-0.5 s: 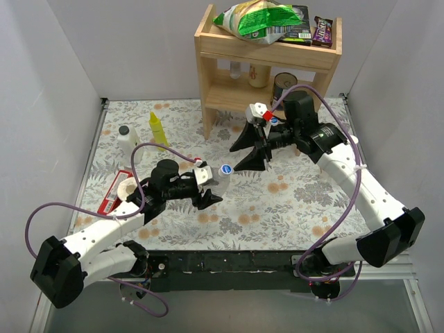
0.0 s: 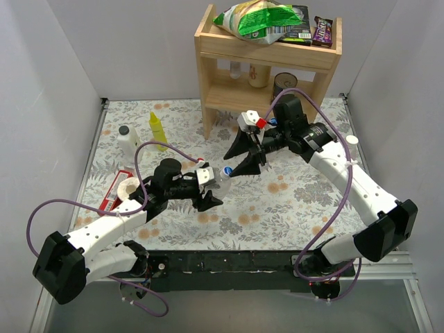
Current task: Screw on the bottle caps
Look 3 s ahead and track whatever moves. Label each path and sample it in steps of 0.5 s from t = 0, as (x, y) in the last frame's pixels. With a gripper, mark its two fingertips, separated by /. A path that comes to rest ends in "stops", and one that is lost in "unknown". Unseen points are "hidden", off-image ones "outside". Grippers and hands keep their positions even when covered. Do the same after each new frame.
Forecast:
clear bottle with blue cap: (221, 184) (223, 179) (225, 174) (237, 168) stops
robot's left gripper: (220, 189)/(223, 202) (221, 187)/(224, 200) (214, 174)/(226, 196) (202, 180)/(216, 200) stops
robot's right gripper: (228, 174)/(223, 159) (224, 173)/(221, 165) (223, 166)/(223, 157) (237, 155)/(238, 148) (238, 154)/(239, 147) (239, 159)/(241, 149) (240, 160)/(245, 142)

